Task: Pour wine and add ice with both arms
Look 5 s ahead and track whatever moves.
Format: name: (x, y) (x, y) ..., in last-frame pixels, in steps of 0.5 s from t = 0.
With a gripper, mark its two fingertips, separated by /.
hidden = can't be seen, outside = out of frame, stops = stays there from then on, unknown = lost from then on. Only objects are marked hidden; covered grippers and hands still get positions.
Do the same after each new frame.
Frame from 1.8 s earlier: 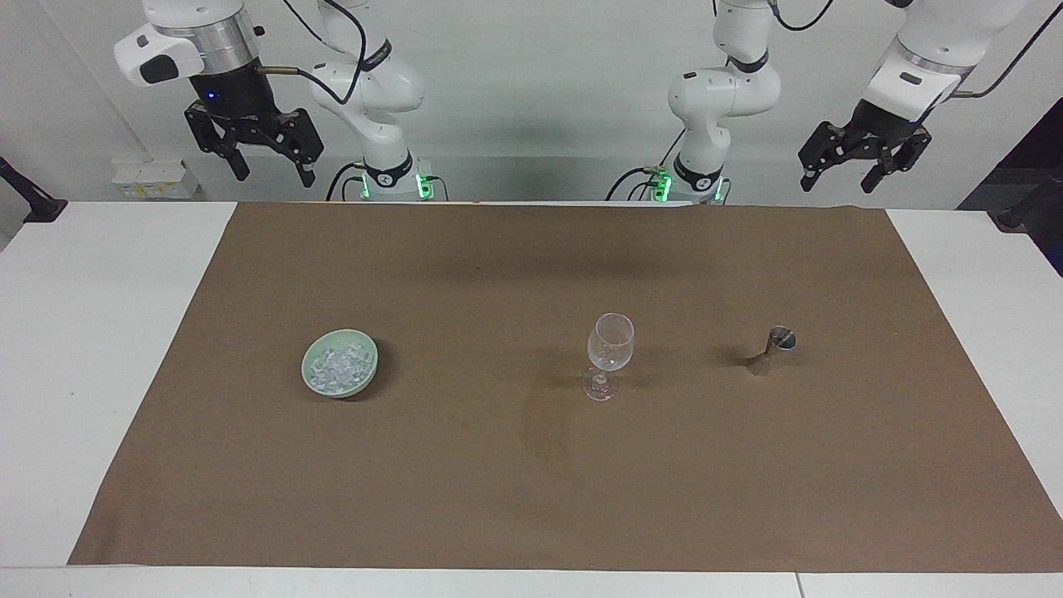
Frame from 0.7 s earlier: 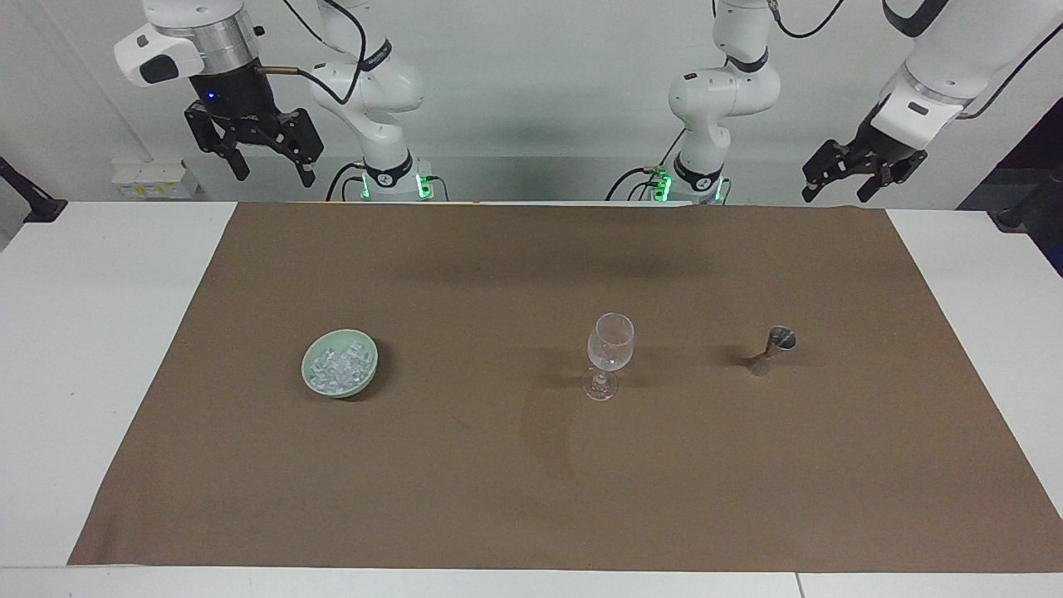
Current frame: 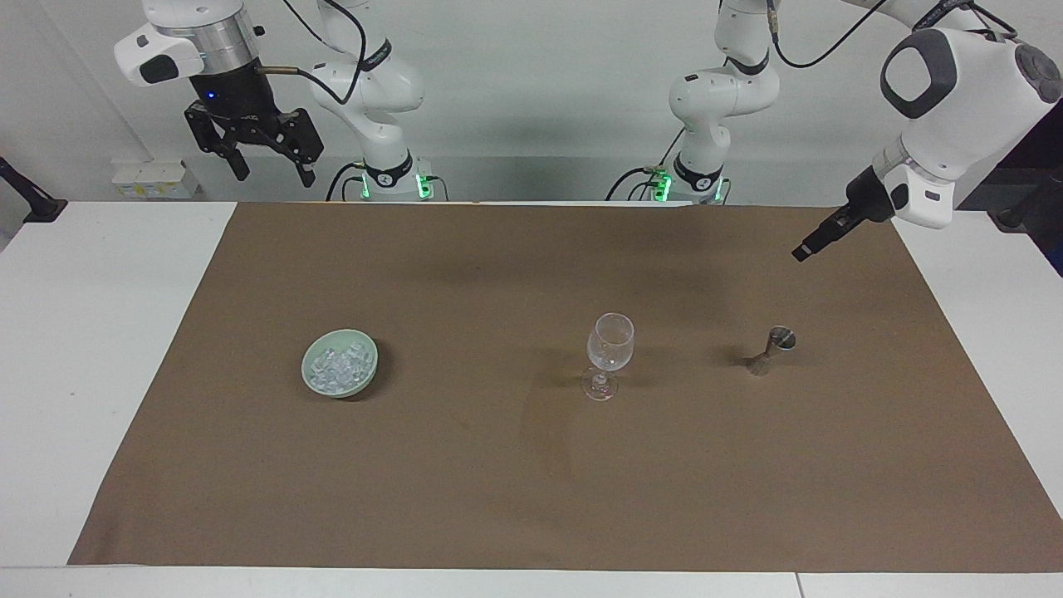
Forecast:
robot's left gripper: (799, 257)/(825, 236) (822, 292)/(822, 260) (828, 331)/(814, 294) (838, 359)/(814, 319) (822, 376)/(798, 335) (807, 376)/(786, 335) (787, 377)/(769, 337) (778, 374)/(763, 340) (770, 367)/(762, 349) stops

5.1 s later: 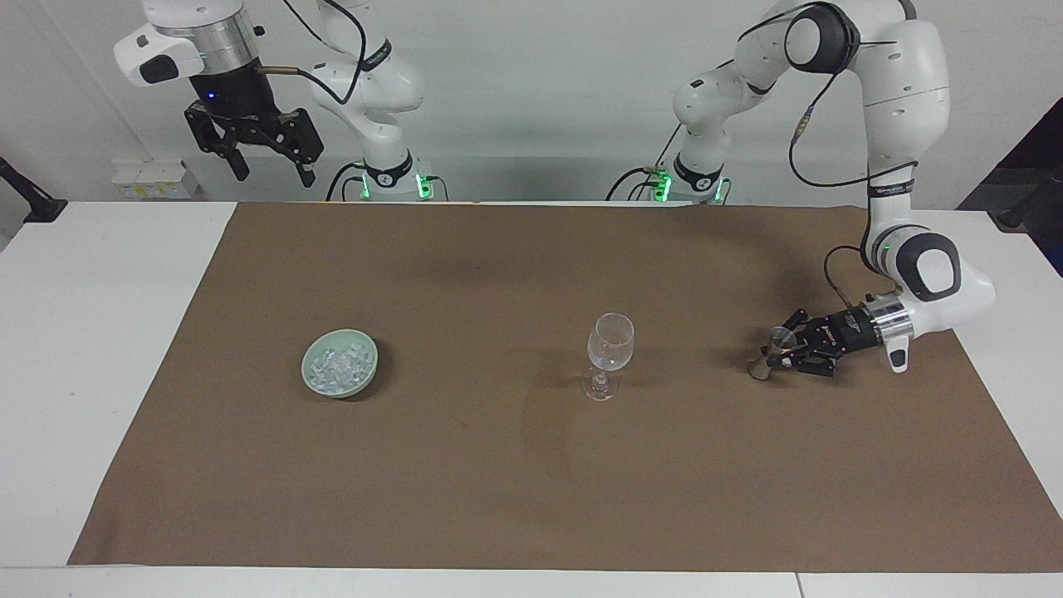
metal jigger: (772, 352) (770, 345) (755, 330) (723, 322) (685, 323) (669, 327) (660, 327) (653, 328) (650, 331) stops
robot's left gripper: (769, 364)/(764, 354) (766, 357)/(762, 347) (757, 340)/(752, 330) (721, 338)/(717, 327) (689, 335)/(685, 324) (669, 338)/(666, 327) (660, 340)/(659, 330) (650, 340)/(650, 330) (650, 343)/(651, 334) stops

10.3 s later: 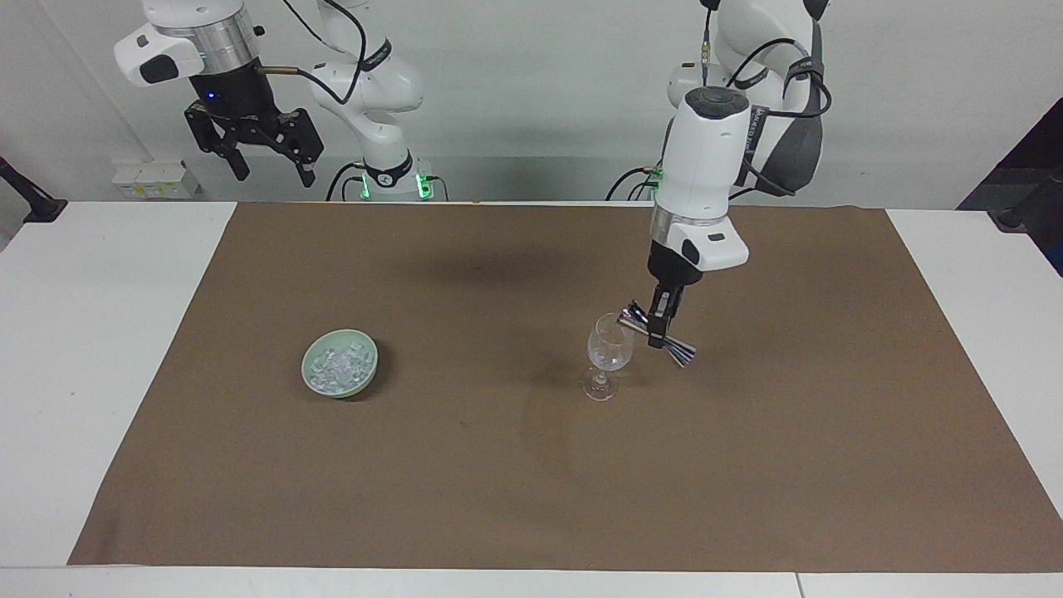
metal jigger: (656, 336) (697, 337) (739, 349) (757, 357) (781, 363) stops
robot's left gripper: (656, 345)/(659, 337) (702, 350)/(699, 340) (742, 368)/(735, 357) (757, 373)/(750, 363) (775, 377)/(768, 366) (786, 377)/(779, 367) (781, 375)/(774, 365) (779, 374)/(772, 364) (776, 374)/(770, 365) (777, 375)/(769, 364) (792, 386)/(766, 349)
robot's right gripper: (247, 176)/(308, 182) (247, 176)/(308, 182) (247, 176)/(308, 182) (247, 176)/(308, 182) (247, 176)/(308, 182) (247, 175)/(308, 181) (241, 179)/(303, 185) (235, 190)/(299, 195) (223, 196)/(286, 202) (245, 220)/(307, 223) (276, 289)/(332, 292)

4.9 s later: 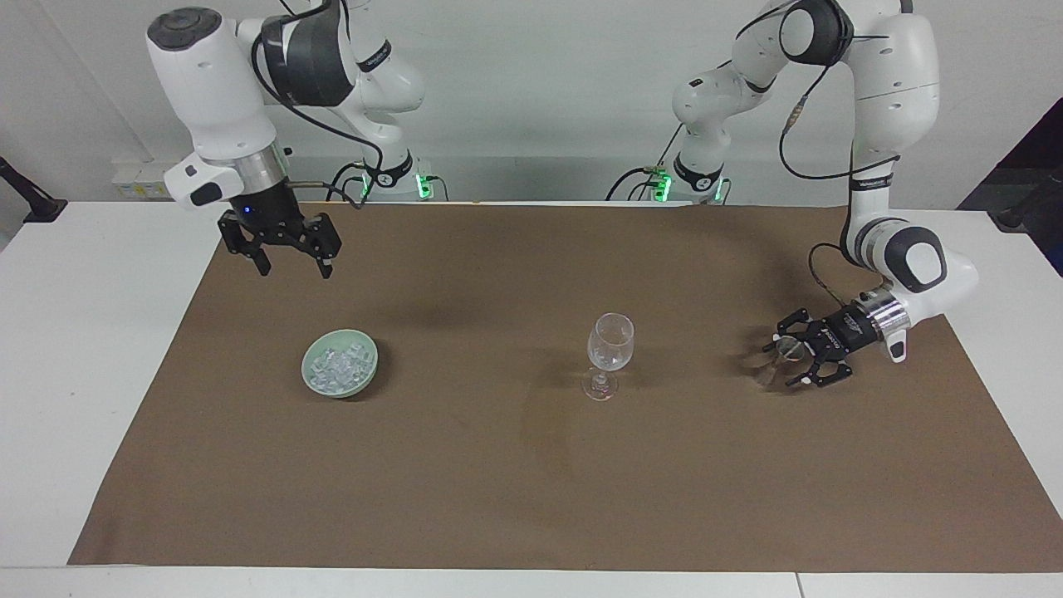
clear ice cube: (342, 365) (342, 365) (342, 365) (342, 365) (342, 365) (341, 365) (332, 358) (304, 331) (272, 263) (307, 246) (417, 233)
robot's left gripper: (788, 385)/(766, 354) (813, 381)/(788, 342) (859, 379)/(839, 342) (896, 372)/(887, 337) (892, 351)/(913, 331) (876, 307)/(924, 300) (839, 251)/(896, 249) (820, 227)/(878, 227) (815, 211)/(873, 211) (816, 188)/(873, 190) (814, 190)/(871, 191)
robot's right gripper: (270, 274)/(327, 276) (301, 340)/(350, 342) (314, 353)/(357, 354) (319, 366)/(362, 367) (328, 369)/(359, 369) (338, 370)/(351, 370) (329, 365)/(342, 365) (299, 341)/(314, 341) (262, 264)/(278, 265) (299, 251)/(316, 253) (415, 233)/(431, 235)

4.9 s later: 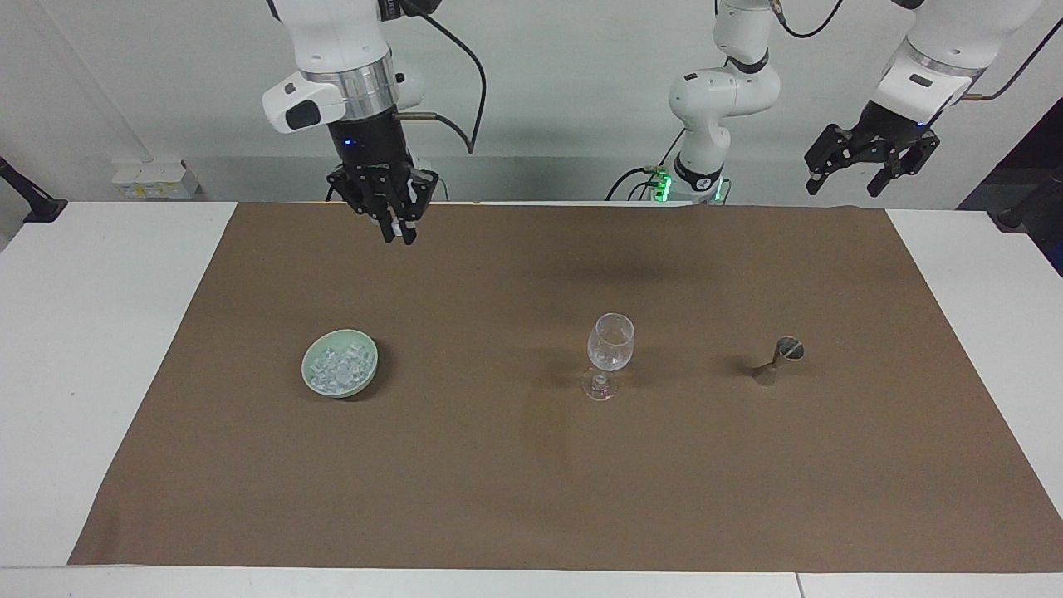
clear ice cube: (397, 233) (493, 237) (569, 293) (601, 302) (612, 313) (610, 324) (622, 319) (621, 319) (617, 336) (610, 359) (610, 360)
robot's right gripper: (398, 237)/(414, 239) (487, 243)/(502, 244) (568, 301)/(584, 302) (603, 304)/(619, 304) (606, 324)/(621, 324) (606, 332)/(621, 333) (616, 327)/(631, 327) (616, 327)/(631, 328) (615, 327)/(632, 328) (611, 327)/(635, 328) (598, 325)/(636, 326)

